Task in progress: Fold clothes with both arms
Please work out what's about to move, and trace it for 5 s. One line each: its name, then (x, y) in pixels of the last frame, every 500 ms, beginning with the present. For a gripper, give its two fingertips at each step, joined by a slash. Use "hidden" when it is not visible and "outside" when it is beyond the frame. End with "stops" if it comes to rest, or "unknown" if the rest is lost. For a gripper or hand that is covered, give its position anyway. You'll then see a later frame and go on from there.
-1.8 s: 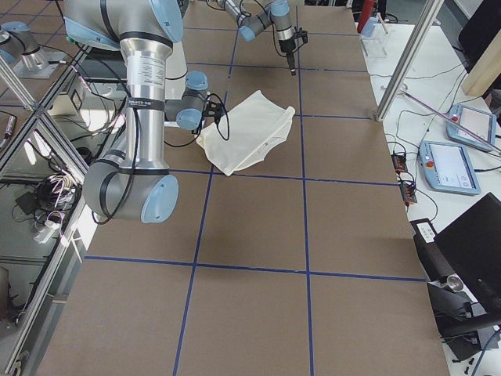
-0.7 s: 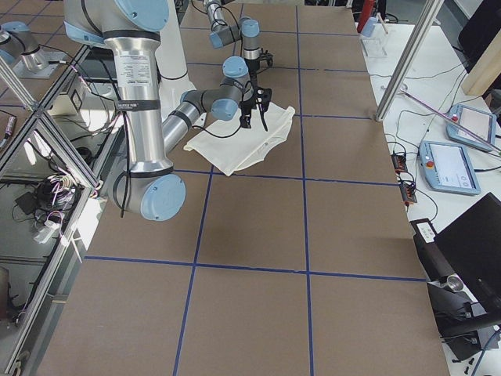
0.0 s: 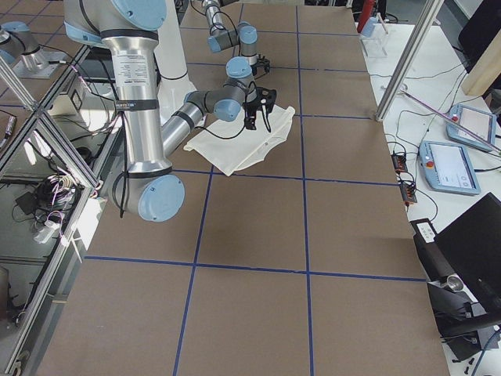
cream cloth garment: (244, 133) (246, 132) (247, 131) (255, 129) (269, 124) (283, 120) (288, 118) stops
robot's left gripper: (250, 90)/(251, 98) (251, 94)/(252, 99) (257, 96)/(257, 96) (280, 93)/(280, 94) (315, 94)/(315, 94) (326, 97)/(327, 98) (327, 85)/(328, 94) (311, 70)/(311, 79) (303, 65)/(302, 72) stops
robot's right gripper: (260, 111)/(254, 129) (260, 111)/(255, 128) (261, 111)/(256, 129) (262, 112)/(256, 130) (263, 117)/(257, 134) (266, 118)/(260, 135) (266, 116)/(262, 132) (262, 114)/(259, 127) (252, 119)/(250, 130) (247, 123)/(245, 133) (245, 126)/(243, 135)

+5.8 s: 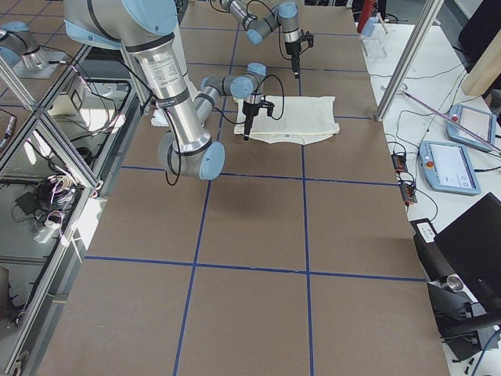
robot's left gripper: (298, 71)/(297, 78) (297, 73)/(296, 80) (295, 75)/(294, 82) (295, 75)/(294, 82) (279, 80)/(281, 86) (245, 85)/(250, 91) (234, 94)/(240, 101) (238, 96)/(244, 102) stops
robot's right gripper: (248, 131)/(246, 140) (250, 137)/(248, 146) (250, 146)/(249, 155) (262, 134)/(262, 145) (263, 115)/(264, 129) (261, 109)/(260, 124) stops

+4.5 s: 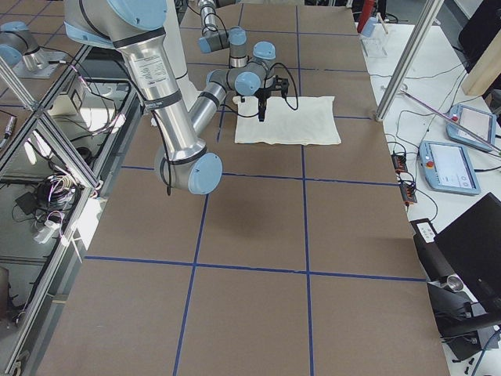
robot's left gripper: (239, 97)/(243, 102) (240, 99)/(242, 101) (239, 97)/(240, 97) (240, 94)/(240, 95) stops
robot's right gripper: (262, 106)/(261, 121) (263, 106)/(261, 120) (259, 107)/(254, 120) (247, 109)/(237, 121) (245, 119)/(234, 130) (244, 125)/(233, 136) (243, 128)/(232, 138) (242, 129)/(233, 138) (239, 132)/(237, 134) (241, 129)/(241, 130) (238, 126)/(238, 126)

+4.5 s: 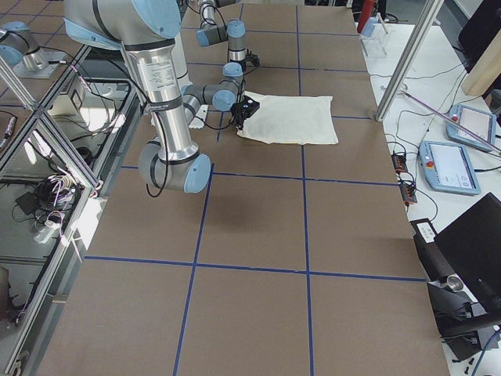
cream cloth garment: (286, 118) (282, 117) (277, 116) (283, 115) (291, 116) (298, 116) stops
robot's left gripper: (240, 95)/(240, 95) (237, 93)/(237, 93) (227, 88)/(228, 88) (249, 80)/(249, 80) (292, 80)/(292, 81) (315, 85)/(317, 86) (311, 78)/(317, 82) (300, 82)/(304, 85) (293, 90)/(296, 93) (294, 94)/(297, 96) (285, 98)/(287, 101)
robot's right gripper: (241, 129)/(241, 130) (238, 126)/(237, 126) (230, 118)/(230, 118) (257, 113)/(257, 113) (300, 117)/(300, 118) (318, 124)/(316, 126) (330, 118)/(323, 130) stops

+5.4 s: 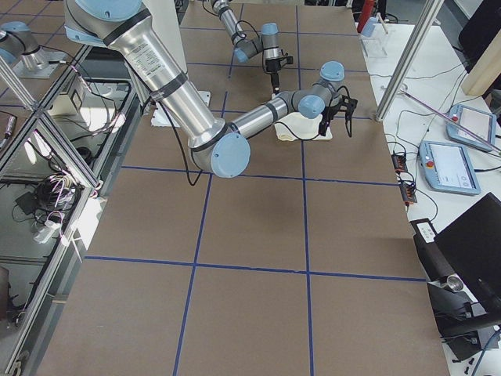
robot's left gripper: (276, 94)/(277, 95) (279, 78)/(280, 78) (300, 38)/(299, 41) outside/(300, 6) outside outside outside stops
robot's right gripper: (330, 119)/(323, 135) (329, 127)/(324, 143) (326, 163)/(327, 181) (303, 219)/(307, 243) (278, 246)/(281, 274) (274, 248)/(276, 276) (273, 248)/(273, 277) (271, 240)/(269, 269) (273, 233)/(270, 261) stops

